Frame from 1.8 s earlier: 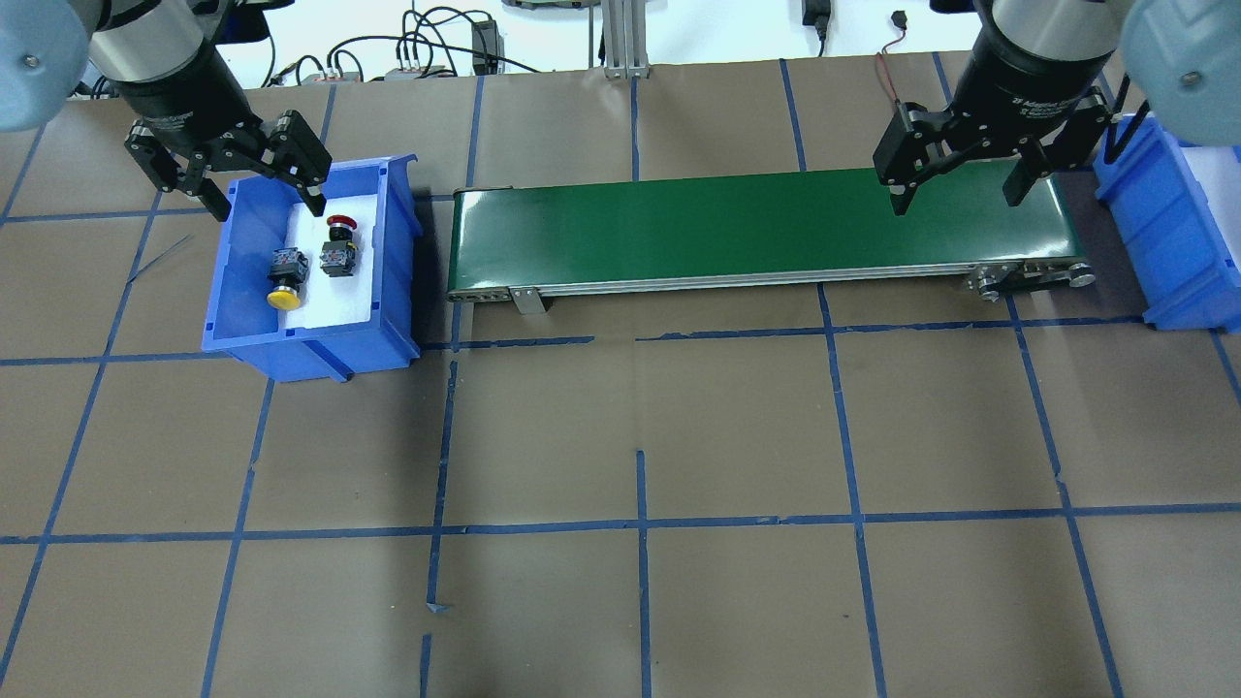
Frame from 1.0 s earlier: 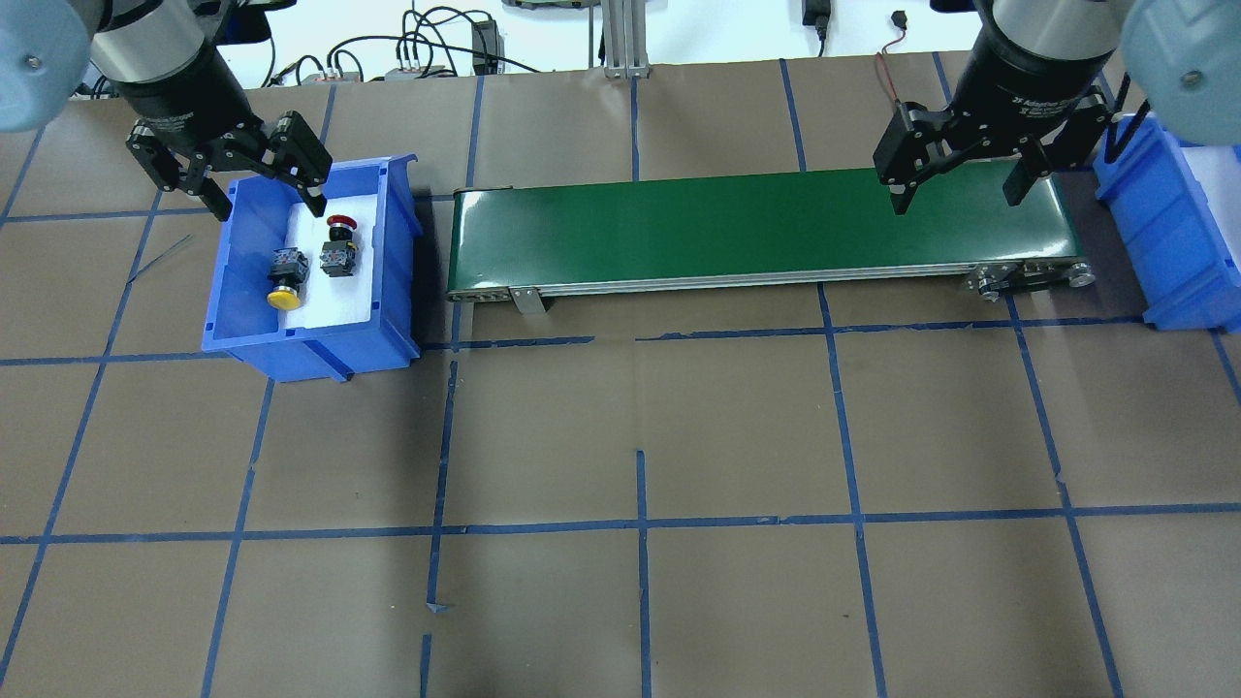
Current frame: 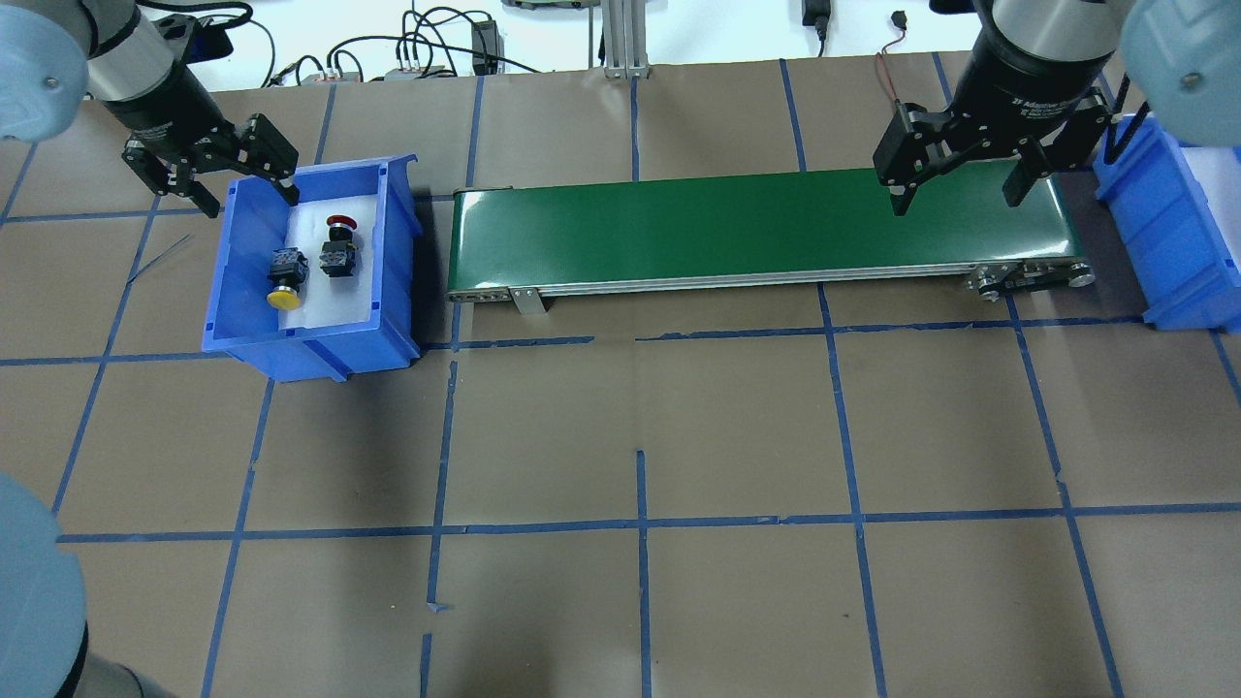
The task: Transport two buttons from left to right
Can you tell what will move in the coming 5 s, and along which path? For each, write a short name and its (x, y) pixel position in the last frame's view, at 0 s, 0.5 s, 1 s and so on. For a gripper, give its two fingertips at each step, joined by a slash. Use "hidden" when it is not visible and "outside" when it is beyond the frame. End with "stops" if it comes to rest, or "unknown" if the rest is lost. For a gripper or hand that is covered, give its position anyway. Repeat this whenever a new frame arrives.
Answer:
red push button: (339, 244) (339, 244) (339, 244) (339, 244) (339, 244) (339, 244) (339, 244) (317, 230) (296, 215) (329, 200) (361, 185)
robot's left gripper: (238, 214)/(309, 203) (285, 228)/(342, 219) (322, 238)/(364, 231) (330, 239)/(372, 233) (322, 237)/(368, 230) (322, 238)/(368, 232) (328, 245)/(370, 240) (317, 237)/(344, 234) (289, 214)/(318, 211) (267, 187)/(300, 185) (362, 180)/(395, 176)

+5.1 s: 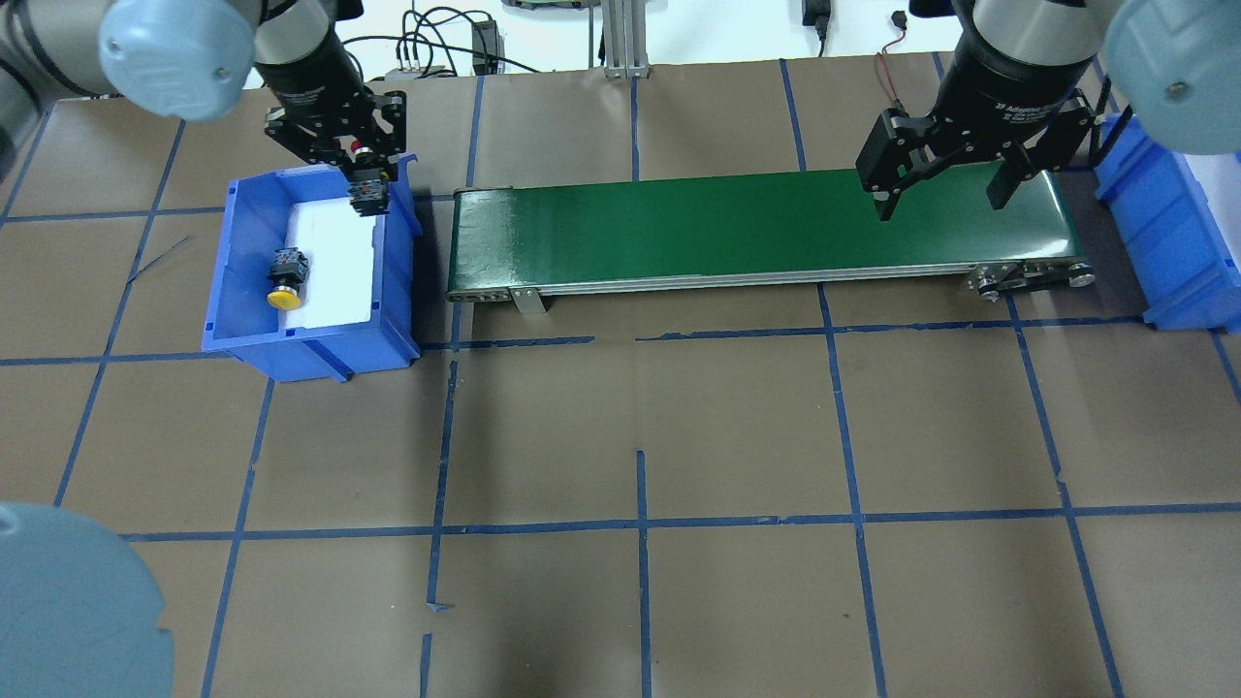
red push button: (366, 182) (457, 188) (507, 200) (519, 205) (530, 205) (542, 205) (553, 204) (564, 204) (576, 203) (587, 202) (599, 202)
robot's left gripper: (380, 180)/(413, 175) (471, 185)/(502, 180) (494, 197)/(529, 191) (458, 179)/(526, 169) (348, 135)/(421, 133) (245, 142)/(311, 158) (231, 161)/(281, 194) (235, 162)/(279, 199) (243, 185)/(289, 218) (257, 204)/(284, 246) (266, 205)/(281, 253)

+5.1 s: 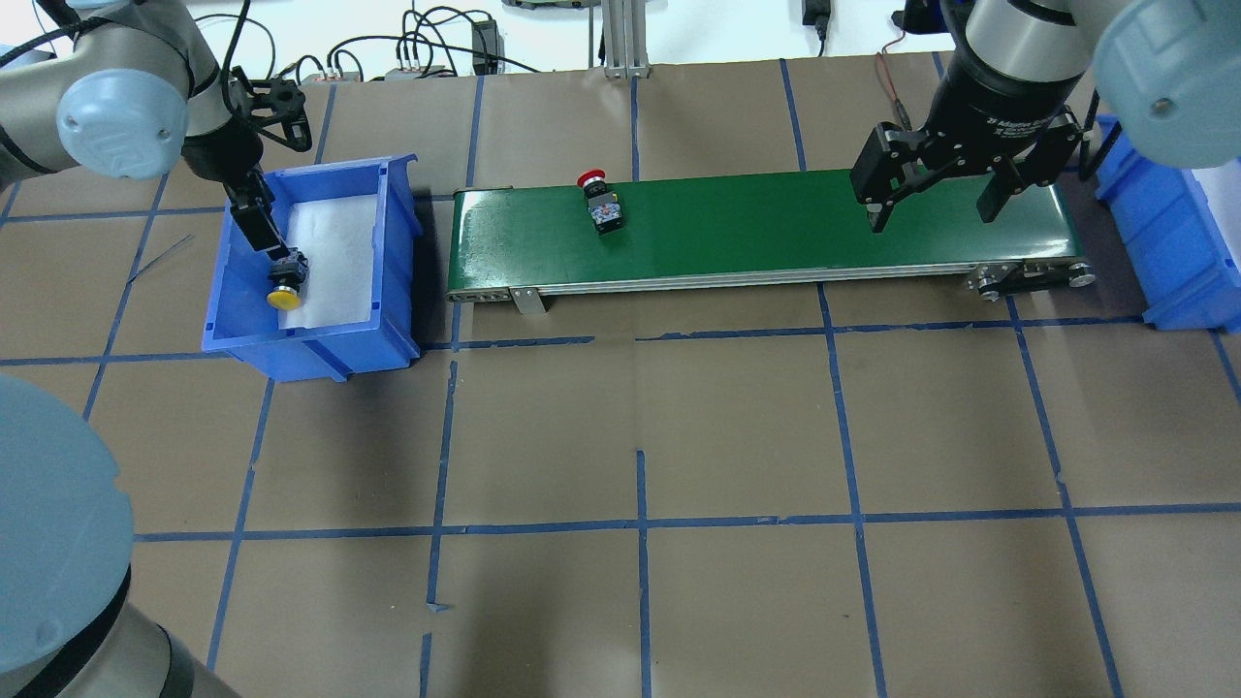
red push button: (601, 202) (612, 200) (623, 200) (634, 200) (646, 199) (657, 198) (669, 198) (678, 198) (690, 196) (700, 196) (711, 195)
yellow push button: (287, 279) (287, 279) (287, 279) (287, 279) (287, 279) (287, 279) (287, 279) (282, 283) (275, 272) (276, 261) (290, 248)
robot's left gripper: (267, 205)/(281, 254) (276, 207)/(285, 259) (290, 219)/(292, 271) (297, 230)/(297, 282) (294, 237)/(294, 288) (295, 240)/(295, 290) (296, 243)/(297, 290) (299, 257)/(299, 282) (289, 244)/(290, 268) (286, 233)/(287, 257) (313, 208)/(317, 234)
robot's right gripper: (878, 224)/(979, 216) (877, 226)/(977, 218) (875, 226)/(974, 219) (875, 223)/(974, 215) (874, 213)/(972, 205) (873, 216)/(970, 208) (872, 223)/(969, 215) (866, 220)/(961, 212) (847, 203)/(934, 198) (830, 193)/(910, 189) (802, 179)/(877, 173)

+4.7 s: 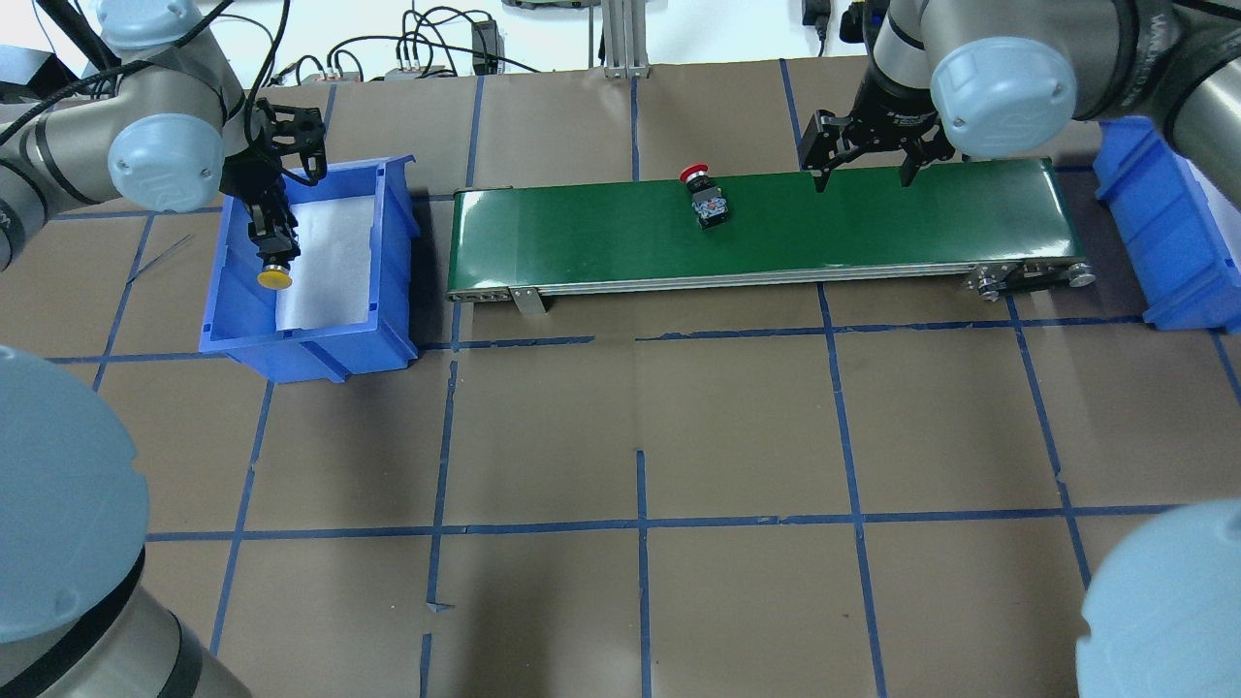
red push button: (704, 196) (715, 195) (726, 194) (737, 194) (749, 194) (760, 193) (769, 192) (807, 181) (905, 163) (1097, 145) (1221, 148)
yellow push button: (277, 258) (296, 243) (315, 228) (355, 223) (413, 218) (457, 213) (483, 209) (500, 219) (511, 221) (520, 221) (533, 219)
robot's left gripper: (290, 228)/(293, 253) (321, 200)/(326, 227) (323, 185)/(330, 213) (365, 186)/(374, 214) (427, 184)/(438, 211) (469, 175)/(481, 202) (491, 172)/(502, 198) (494, 181)/(506, 207) (482, 161)/(503, 205) (426, 126)/(454, 179) (341, 118)/(377, 169)
robot's right gripper: (823, 186)/(902, 181) (788, 182)/(861, 176) (762, 195)/(834, 190) (749, 198)/(819, 192) (746, 199)/(815, 194) (743, 201)/(810, 195) (752, 203)/(798, 198) (788, 192)/(818, 187) (935, 165)/(966, 156) (1101, 158)/(1132, 148) (1231, 161)/outside

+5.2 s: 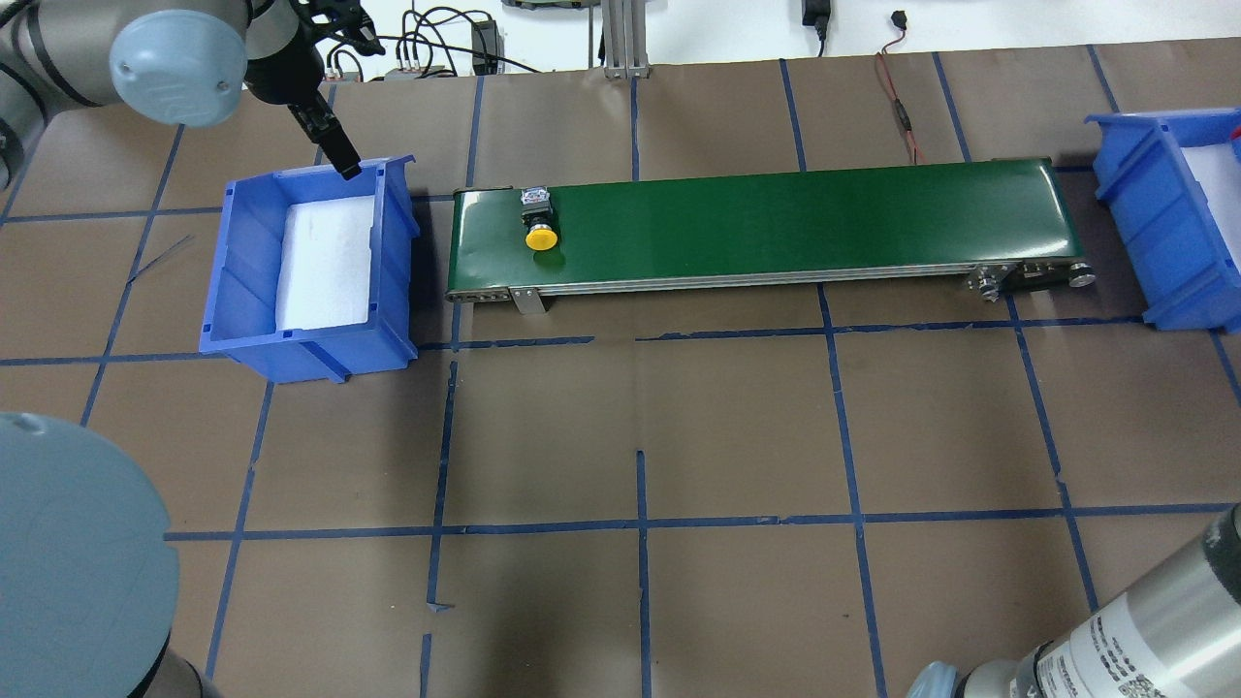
red push button: (1239, 142) hidden (1228, 150) (1217, 161) (1208, 168) (1204, 171) (1202, 173) (1200, 174) (1200, 174) (1200, 174) hidden
yellow push button: (539, 219) (545, 219) (559, 217) (570, 217) (580, 217) (594, 215) (604, 215) (615, 215) (627, 215) (635, 213) (648, 212)
robot's left gripper: (316, 123)/(353, 173) (258, 160)/(294, 209) (259, 238)/(294, 287) (264, 255)/(312, 299) (271, 256)/(354, 255) (287, 272)/(376, 253) (258, 282)/(351, 268) (254, 287)/(347, 273) (257, 286)/(349, 273) (253, 292)/(347, 279) (256, 315)/(351, 296)
robot's right gripper: outside outside (1231, 166)/outside (1208, 176)/(1236, 170) (1200, 181)/(1228, 175) (1188, 183)/(1223, 175) (1185, 175)/outside (1227, 113)/outside (1128, 45)/(1196, 19) (962, 49)/(1026, 24) (826, 83)/(891, 65)

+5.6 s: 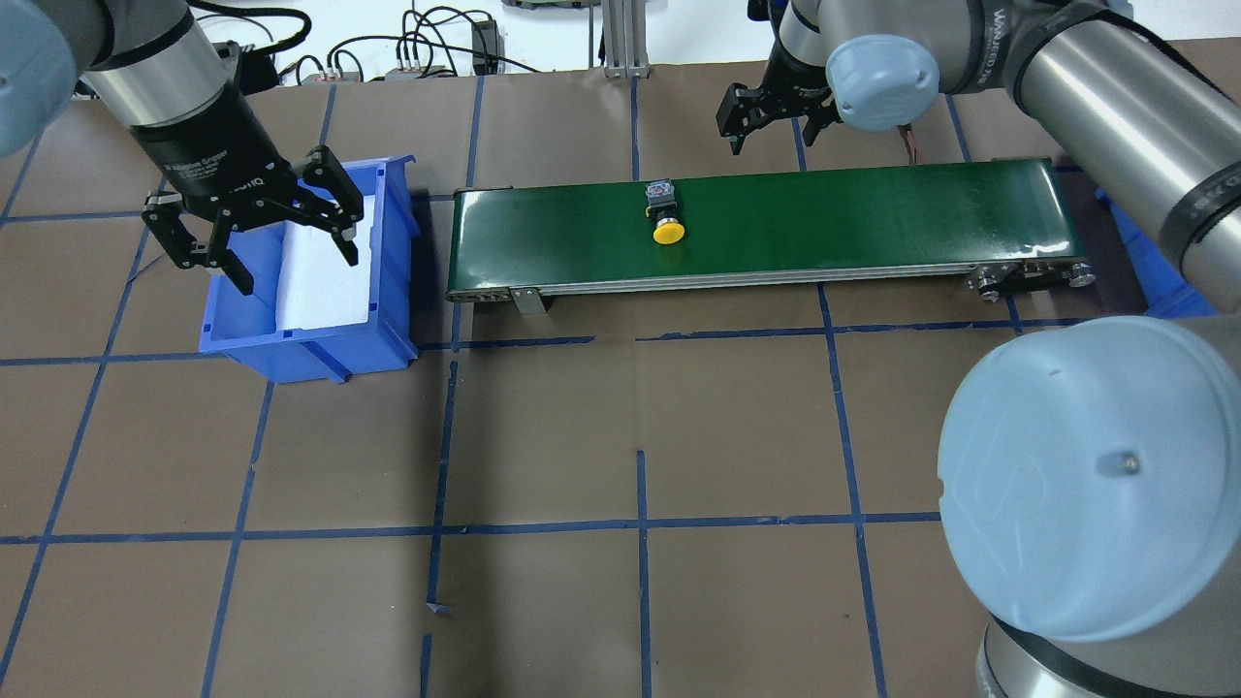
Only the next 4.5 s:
yellow push button: (665, 211) (674, 211) (682, 211) (698, 209) (707, 209) (729, 209) (755, 202) (910, 175) (1089, 173) (1222, 178)
robot's left gripper: (254, 287)/(349, 262) (187, 252)/(290, 239) (184, 254)/(289, 242) (186, 259)/(290, 246) stops
robot's right gripper: (739, 148)/(806, 141) (698, 179)/(766, 171) (681, 199)/(749, 189) (681, 199)/(747, 190) (685, 194)/(746, 186) (706, 192)/(753, 187) (738, 185)/(767, 181) (880, 158)/(910, 152) (1063, 158)/(1093, 150) (1231, 182)/outside

